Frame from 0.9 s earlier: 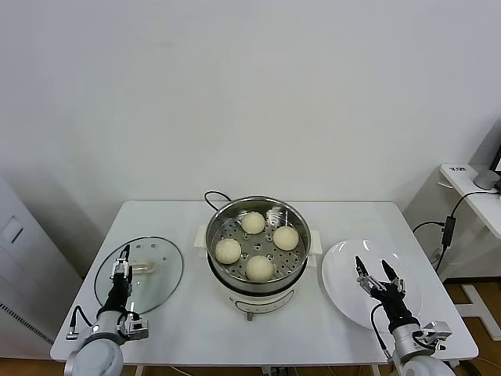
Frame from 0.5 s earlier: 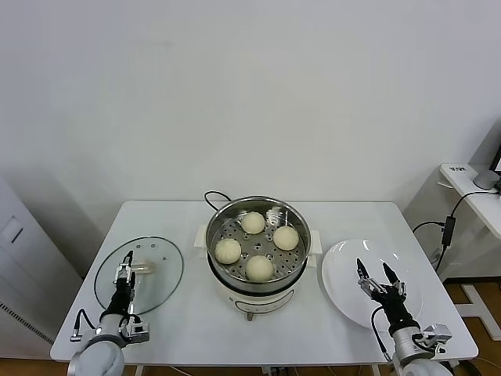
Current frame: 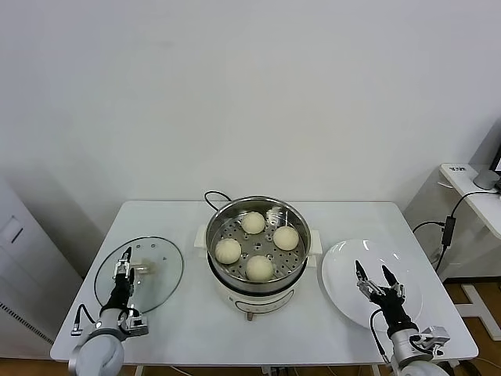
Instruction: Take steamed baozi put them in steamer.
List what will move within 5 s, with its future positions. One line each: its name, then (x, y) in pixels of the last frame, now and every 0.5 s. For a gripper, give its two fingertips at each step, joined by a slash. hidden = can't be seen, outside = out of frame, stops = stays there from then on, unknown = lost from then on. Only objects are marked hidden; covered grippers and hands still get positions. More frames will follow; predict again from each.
glass lid with white handle: (139, 275) (139, 275) (142, 272) (141, 271) (141, 271) (137, 273) (123, 259) (149, 246) (195, 234) (242, 222) (257, 228)
robot's left gripper: (129, 249)/(133, 269) (128, 242)/(133, 262) (130, 236)/(136, 255) (131, 238)/(136, 254) (134, 247)/(135, 252) (128, 248)/(129, 250) (100, 237)/(101, 239) (118, 216)/(119, 218) (176, 190)/(177, 192) (235, 186)/(235, 188) (252, 196)/(252, 198)
robot's right gripper: (385, 267)/(361, 262) (384, 271)/(360, 265) (383, 272)/(359, 266) (383, 273)/(358, 267) (382, 273)/(358, 267) (381, 272)/(357, 266) (377, 271)/(353, 265) (380, 270)/(356, 265) (380, 275)/(355, 270) (377, 278)/(352, 274) (376, 279)/(351, 274)

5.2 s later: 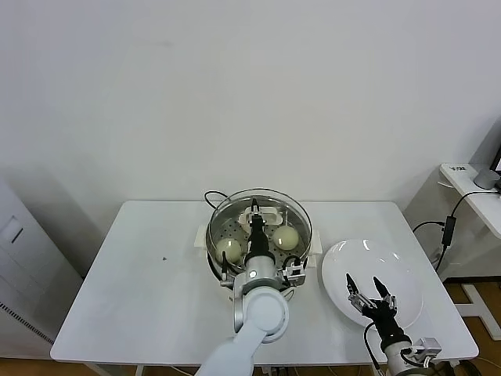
robot's left gripper: (253, 200)/(253, 202) (253, 206)/(253, 208) (251, 207)/(251, 209) (252, 209)/(252, 211) (252, 210)/(252, 213) (251, 202)/(255, 218) (243, 203)/(252, 227) (209, 203)/(225, 225) (150, 223)/(179, 238) (146, 259)/(181, 267) (158, 301)/(193, 306)
robot's right gripper: (377, 279)/(352, 275) (377, 280)/(352, 276) (376, 281)/(351, 276) (375, 281)/(350, 276) (376, 281)/(351, 276) (376, 280)/(351, 275) (375, 280)/(350, 275) (374, 279)/(349, 275) (377, 276)/(350, 276) (380, 292)/(352, 292) (378, 304)/(349, 303)

